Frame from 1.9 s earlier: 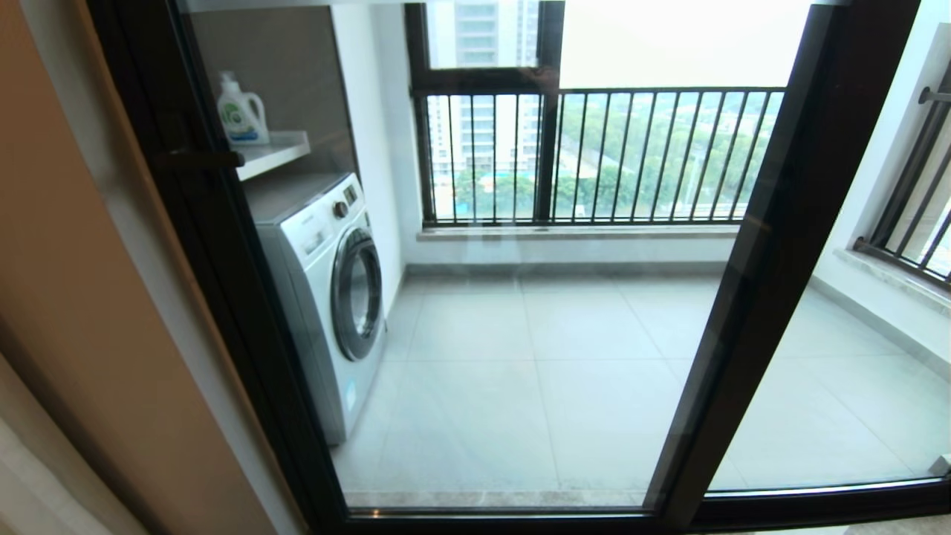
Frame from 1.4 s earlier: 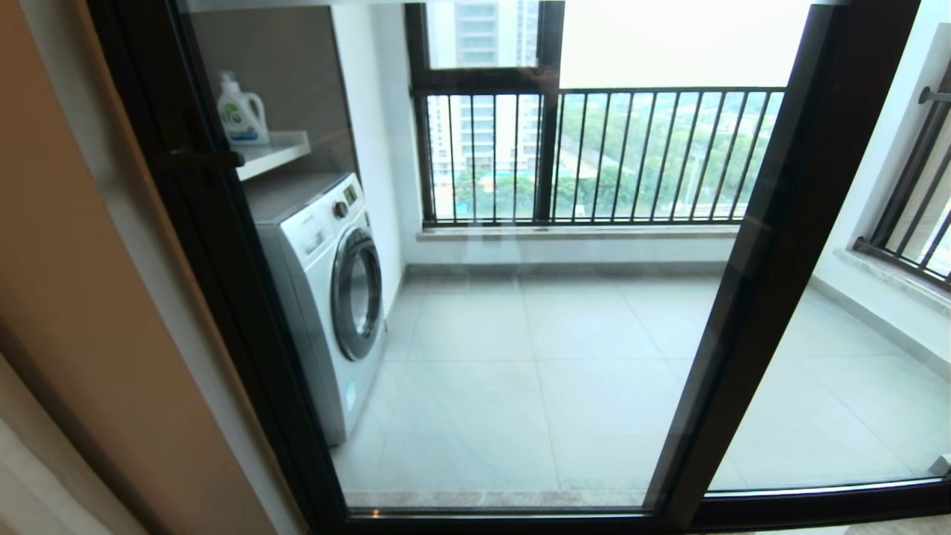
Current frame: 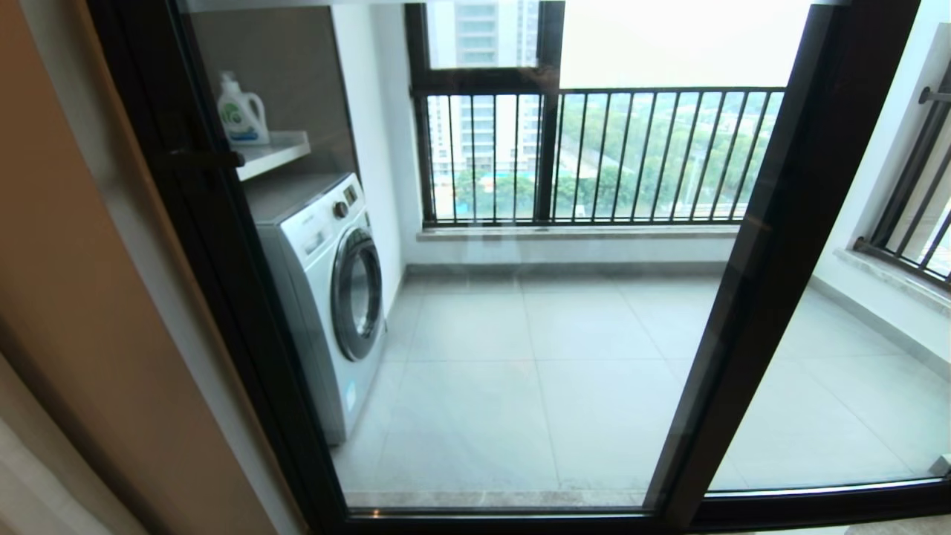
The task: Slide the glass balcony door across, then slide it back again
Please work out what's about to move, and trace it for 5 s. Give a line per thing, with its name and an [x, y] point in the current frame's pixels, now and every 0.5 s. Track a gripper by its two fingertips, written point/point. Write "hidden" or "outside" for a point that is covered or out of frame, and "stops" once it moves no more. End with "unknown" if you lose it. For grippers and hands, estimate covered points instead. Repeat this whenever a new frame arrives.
left gripper: outside outside [175, 101]/[171, 93] [197, 114]/[192, 107] [214, 134]/[210, 127] [223, 151]/[218, 144] [224, 188]/[220, 181] [224, 197]/[220, 191] [210, 212]/[206, 206] [199, 218]/[196, 212] [195, 211]/[192, 205]

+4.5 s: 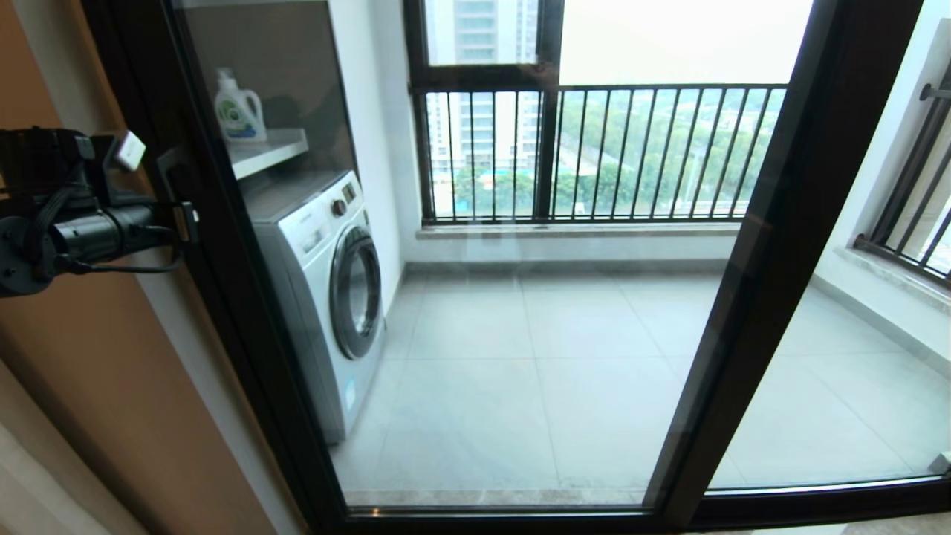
black-framed sliding glass door: [508, 247] [508, 247] [508, 247] [508, 247] [508, 247] [508, 247] [508, 247] [511, 247] [518, 247] [529, 247] [540, 247]
left gripper: [199, 218]/[196, 213] [196, 212]/[193, 206] [187, 199]/[184, 192] [157, 186]/[154, 179] [157, 179]/[154, 173] [168, 178]/[165, 172] [175, 177]/[172, 171] [178, 176]/[175, 170] [186, 175]/[183, 169] [198, 175]/[195, 169] [209, 175]/[206, 169]

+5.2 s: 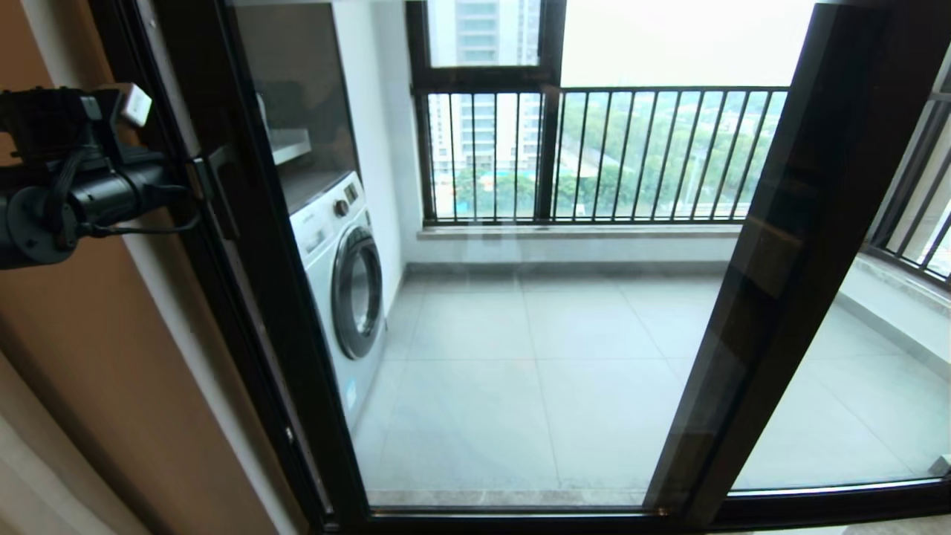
black-framed sliding glass door: [544, 247] [565, 247] [585, 247] [605, 247] [629, 247] [651, 248] [673, 250] [697, 250] [716, 250] [728, 250] [731, 250]
left gripper: [214, 175]/[211, 169] [243, 173]/[240, 167] [272, 171]/[269, 165] [301, 168]/[298, 162] [339, 167]/[336, 161] [376, 174]/[373, 168] [415, 174]/[412, 168] [456, 174]/[453, 168] [488, 180]/[485, 174] [488, 186]/[485, 180] [432, 183]/[428, 175]

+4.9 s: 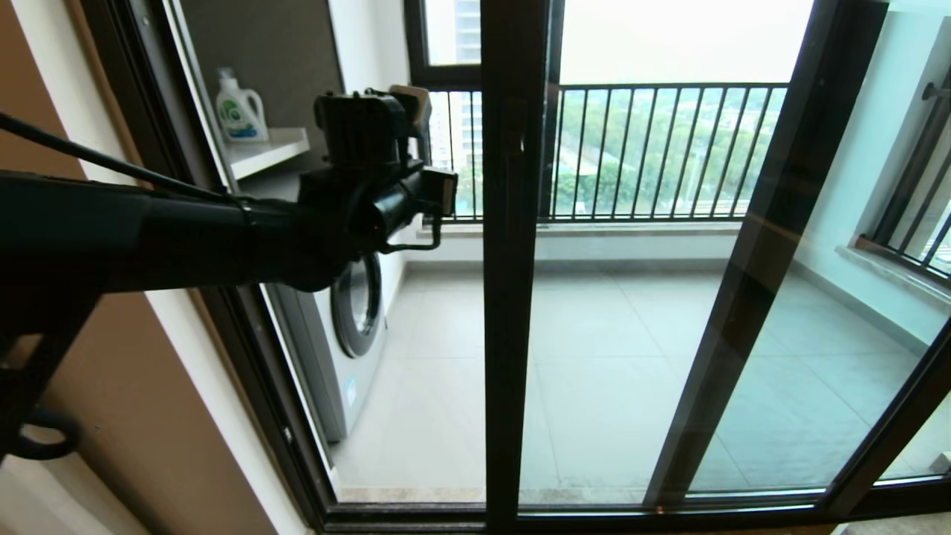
left gripper: [455, 184]/[452, 177] [282, 173]/[278, 164] [109, 162]/[104, 152] outside outside outside outside outside outside outside outside

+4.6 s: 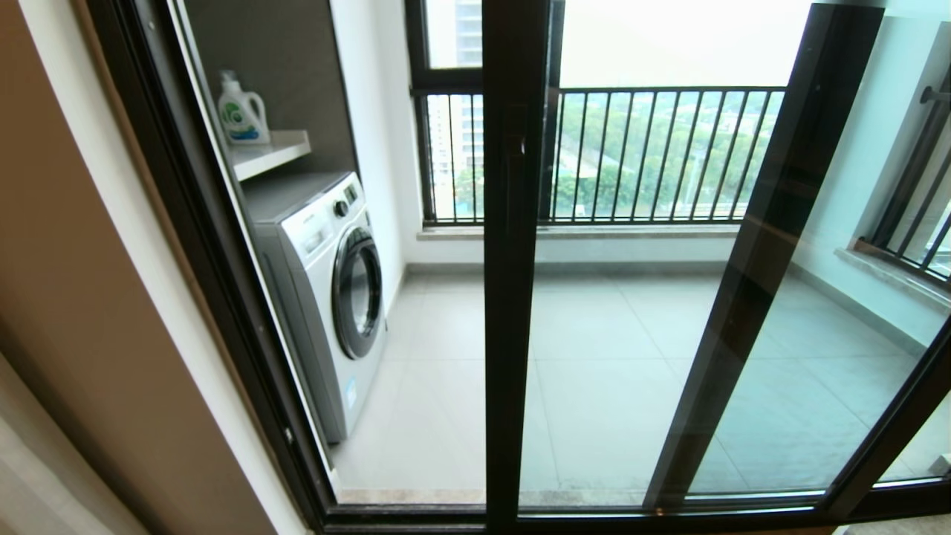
black-framed sliding glass door: [731, 250] [731, 250] [731, 250] [731, 250] [731, 250] [731, 250] [731, 250] [734, 250] [739, 251] [751, 252] [768, 256]
right gripper: outside outside outside [611, 215]/[614, 208] [554, 202]/[558, 194] [489, 188]/[495, 182] [486, 191]/[492, 187] [498, 193]/[504, 188] [507, 190]/[513, 185] [529, 183]/[535, 179] [562, 175]/[568, 171]

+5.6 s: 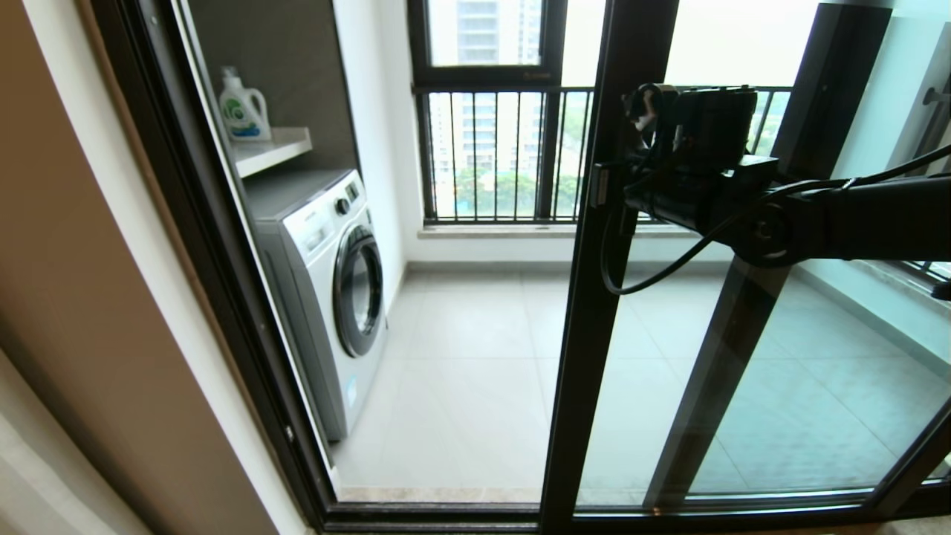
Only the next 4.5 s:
black-framed sliding glass door: [788, 260] [809, 265] [826, 269] [838, 271] [851, 275] [867, 279] [876, 282] [881, 283] stops
right gripper: [602, 175]/[608, 171] [649, 174]/[655, 169] [689, 168]/[695, 163] [716, 170]/[722, 165] [749, 170]/[755, 166] [785, 170]/[791, 166] [806, 170]/[812, 166] [815, 170]/[821, 166] [823, 172]/[829, 167] [830, 174]/[836, 169]

